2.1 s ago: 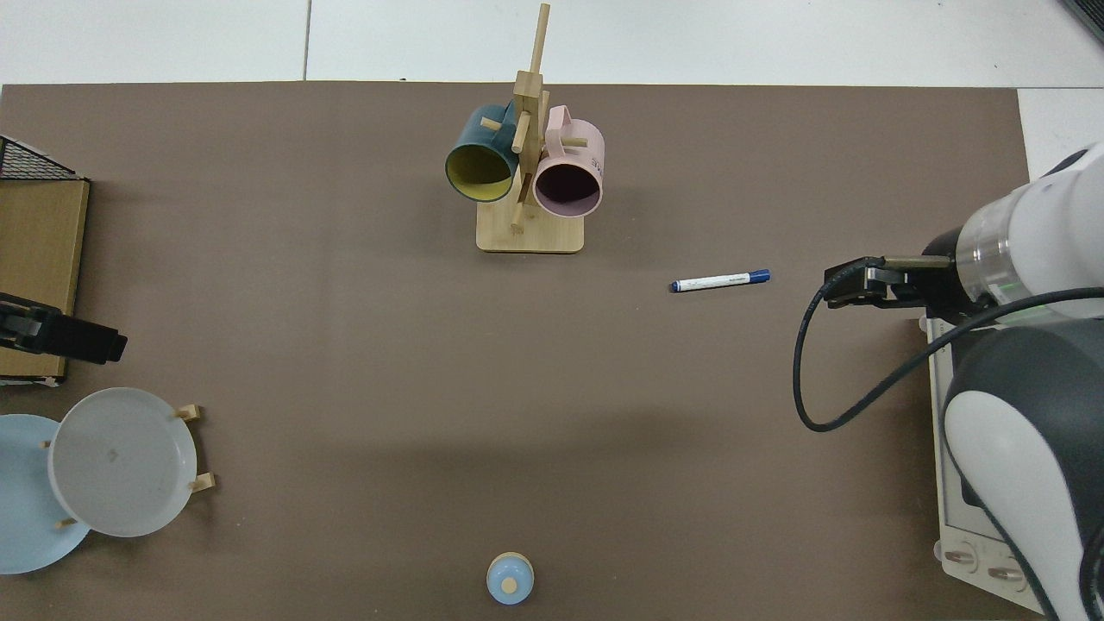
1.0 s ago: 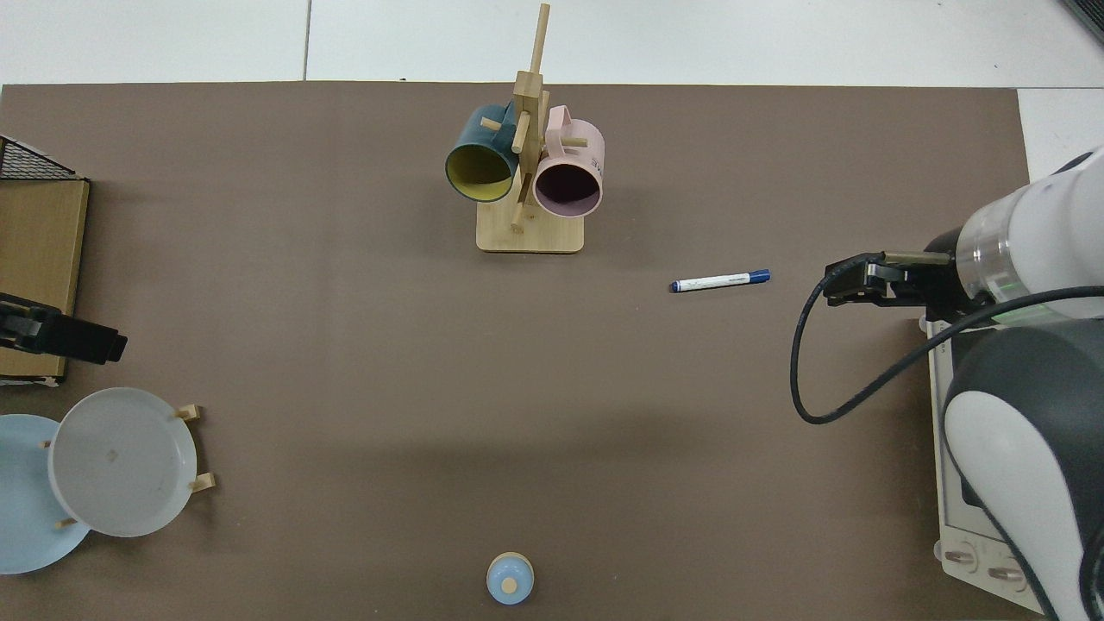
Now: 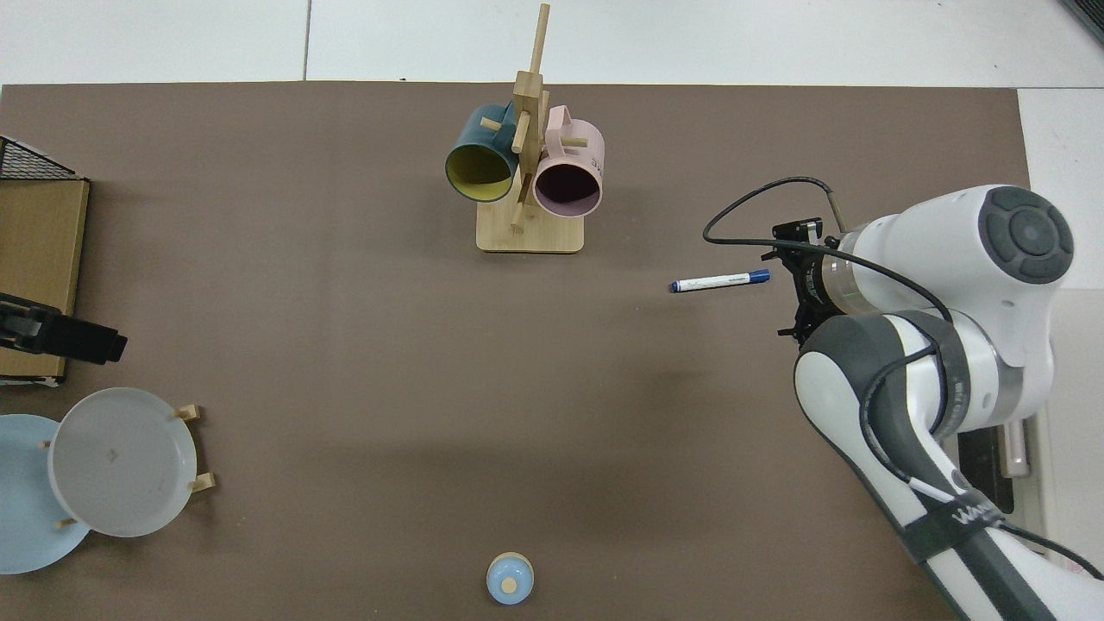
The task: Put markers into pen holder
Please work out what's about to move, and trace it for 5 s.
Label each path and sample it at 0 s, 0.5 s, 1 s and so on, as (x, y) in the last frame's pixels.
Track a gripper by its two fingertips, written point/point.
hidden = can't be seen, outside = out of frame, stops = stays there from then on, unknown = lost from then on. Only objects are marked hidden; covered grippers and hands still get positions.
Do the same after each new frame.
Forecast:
white marker with blue cap: (719, 281) (719, 281) (719, 281) (719, 281) (719, 281) (719, 281) (737, 289) (766, 302) (791, 343) (695, 404) (550, 426)
robot's left gripper: (116, 347)/(19, 322) (111, 347)/(14, 323) (109, 347)/(11, 323) (108, 347)/(11, 323) (108, 347)/(11, 323) (108, 348)/(11, 324) (108, 348)/(11, 324) (108, 349)/(10, 324) (115, 352)/(18, 326) (186, 370)/(105, 319) (220, 387)/(191, 298)
robot's right gripper: (778, 333)/(763, 265) (751, 336)/(739, 274) (737, 319)/(728, 259) (731, 308)/(722, 250) (726, 298)/(720, 262) (726, 285)/(724, 274) (728, 284)/(726, 273) (781, 310)/(778, 297) (811, 370)/(807, 354) (658, 435)/(655, 417) (548, 445)/(548, 428)

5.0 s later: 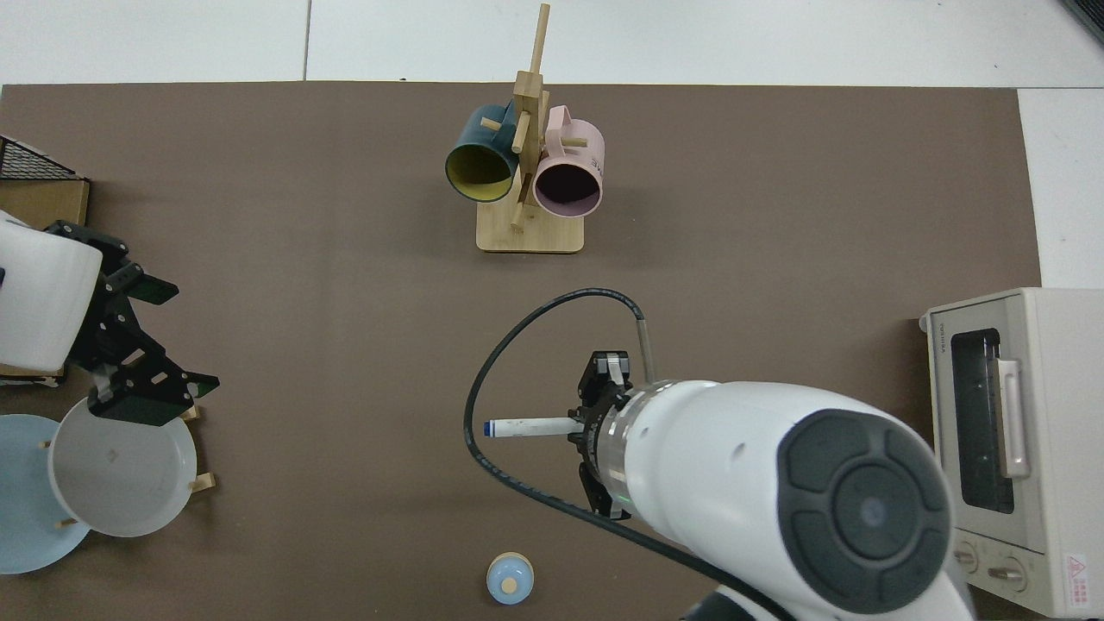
white marker with blue cap: (550, 426) (475, 426) (450, 418) hidden hidden hidden (440, 390) (438, 388) (438, 387) (438, 373) (379, 369)
robot's left gripper: (219, 387)/(190, 298) (352, 415)/(339, 329) (406, 416)/(391, 341) (440, 419)/(427, 363) (438, 418)/(428, 374) (437, 417)/(427, 375) (433, 412)/(423, 374) (430, 401)/(425, 382) (429, 402)/(425, 383) (390, 389)/(385, 372) (292, 402)/(283, 386)
robot's right gripper: (548, 445)/(548, 428) (483, 437)/(483, 421) (470, 426)/(470, 409) (471, 421)/(471, 404) (473, 411)/(473, 395) (471, 407)/(471, 390) (469, 403)/(469, 386) (469, 401)/(469, 384) (469, 402)/(469, 379) (571, 415)/(546, 324) (769, 393)/(691, 329)

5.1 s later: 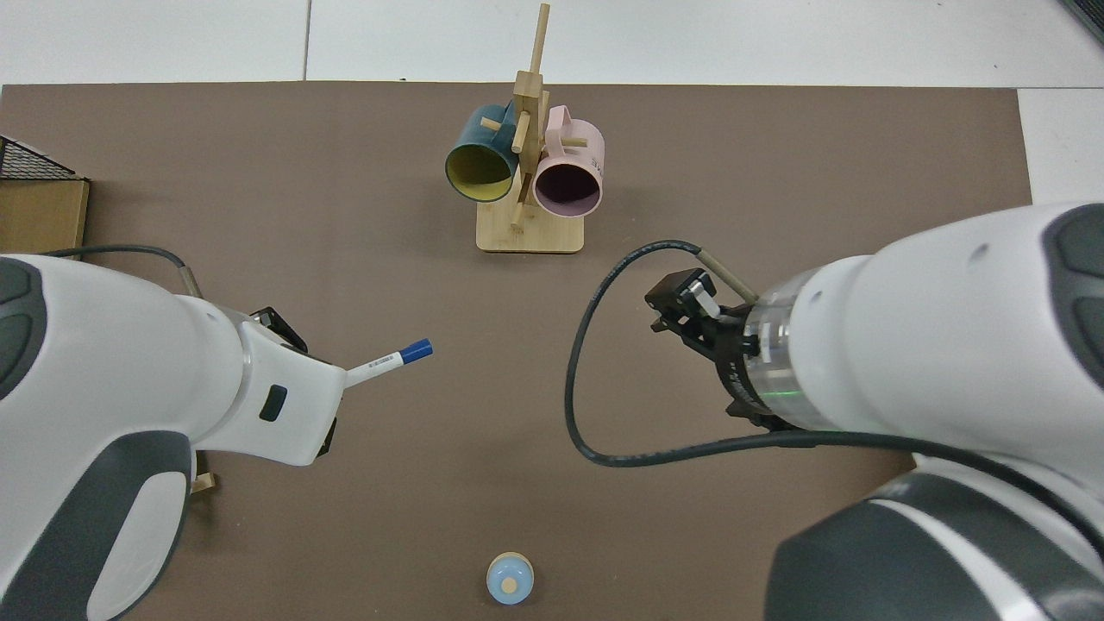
white marker with blue cap: (369, 369) (170, 344) (43, 321) hidden hidden hidden hidden hidden hidden hidden hidden
robot's left gripper: (276, 403)/(266, 388) (101, 392)/(87, 377) outside outside outside outside outside outside outside outside outside
robot's right gripper: (785, 385)/(703, 327) (899, 342)/(801, 327) (933, 328)/(835, 322) (929, 321)/(831, 319) (925, 313)/(828, 311) (941, 316)/(841, 315) stops

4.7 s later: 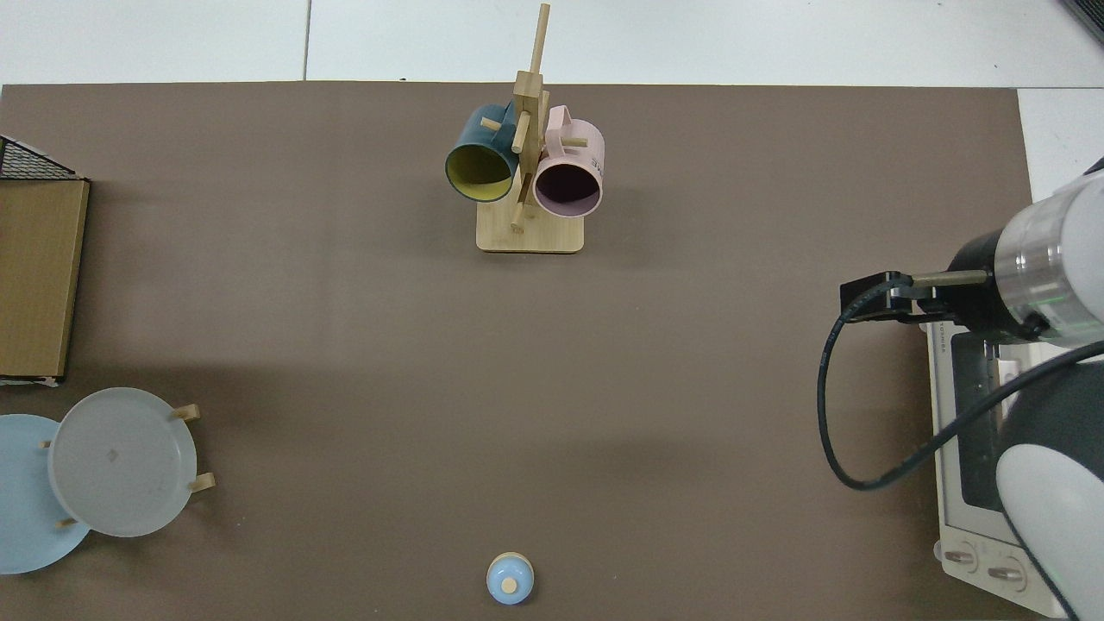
robot's left gripper: outside outside outside outside outside outside outside (122, 353)/(26, 317) (144, 359)/(46, 338) (136, 345)/(36, 326) (122, 336)/(22, 318)

